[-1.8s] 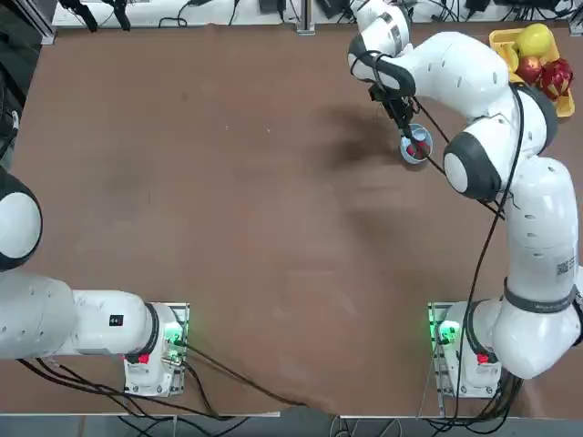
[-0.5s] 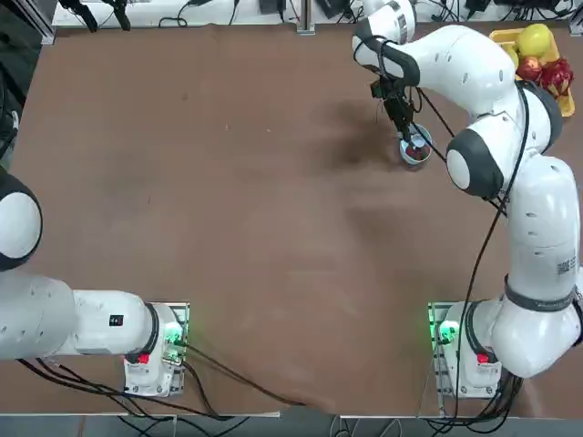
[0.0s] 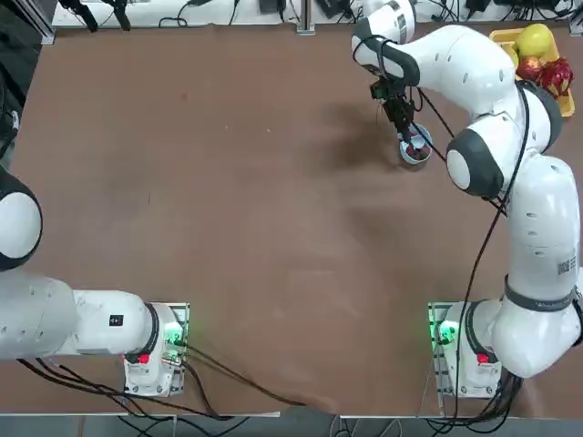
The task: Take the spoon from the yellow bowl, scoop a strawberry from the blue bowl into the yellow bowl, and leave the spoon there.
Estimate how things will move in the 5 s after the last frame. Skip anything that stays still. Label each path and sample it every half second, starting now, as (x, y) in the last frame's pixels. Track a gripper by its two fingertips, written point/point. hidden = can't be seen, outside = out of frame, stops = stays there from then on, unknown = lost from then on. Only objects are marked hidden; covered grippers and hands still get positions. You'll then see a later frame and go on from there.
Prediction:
red strawberry: (424, 150) (424, 150) (424, 149) (425, 149) (426, 149) (426, 147) (426, 145) (425, 142) (424, 138) (431, 135) hidden
right gripper: (406, 141)/(410, 138) (407, 142)/(411, 139) (409, 142)/(413, 140) (412, 143)/(416, 140) (415, 144)/(418, 141) (416, 144)/(420, 142) (416, 144)/(420, 141) (414, 142)/(418, 139) (414, 140)/(418, 137) (417, 137)/(421, 133) (437, 130)/(440, 127)

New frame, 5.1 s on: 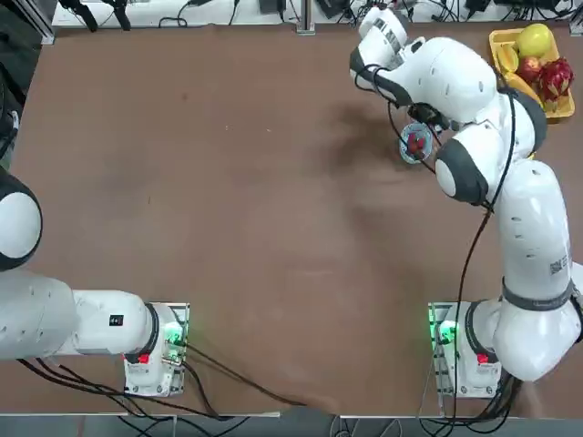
right gripper: (443, 128)/(446, 125) (462, 126)/(465, 123) (481, 124)/(484, 120) (494, 125)/(498, 121) (502, 128)/(506, 125) (505, 134)/(509, 130) (501, 140)/(505, 136) (499, 143)/(503, 139) (499, 143)/(503, 139) (496, 146)/(500, 141) (492, 141)/(498, 136)

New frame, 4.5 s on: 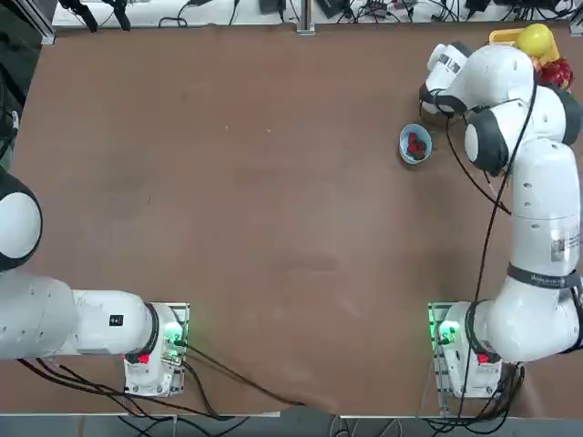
right gripper: (496, 146)/(500, 141) (492, 141)/(498, 136) (489, 137)/(496, 132) (482, 130)/(492, 124) (470, 112)/(482, 106) (465, 90)/(483, 83) (463, 72)/(491, 60) (469, 60)/(498, 50) (474, 47)/(505, 40) (486, 32)/(517, 28) (492, 23)/(527, 20)

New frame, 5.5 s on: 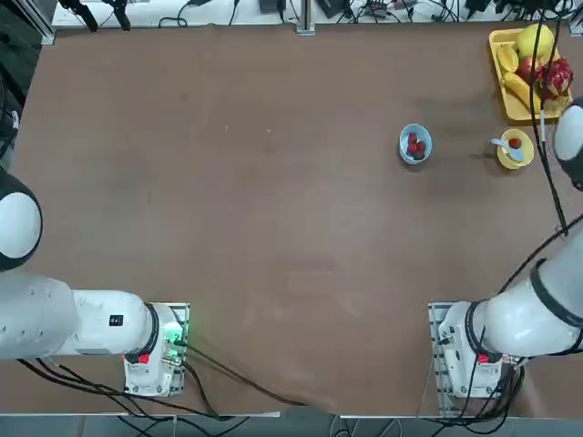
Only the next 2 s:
right gripper: (497, 13)/(534, 11) (501, 18)/(539, 16) (506, 23)/(544, 21) (508, 29)/(545, 27) (507, 32)/(543, 30)

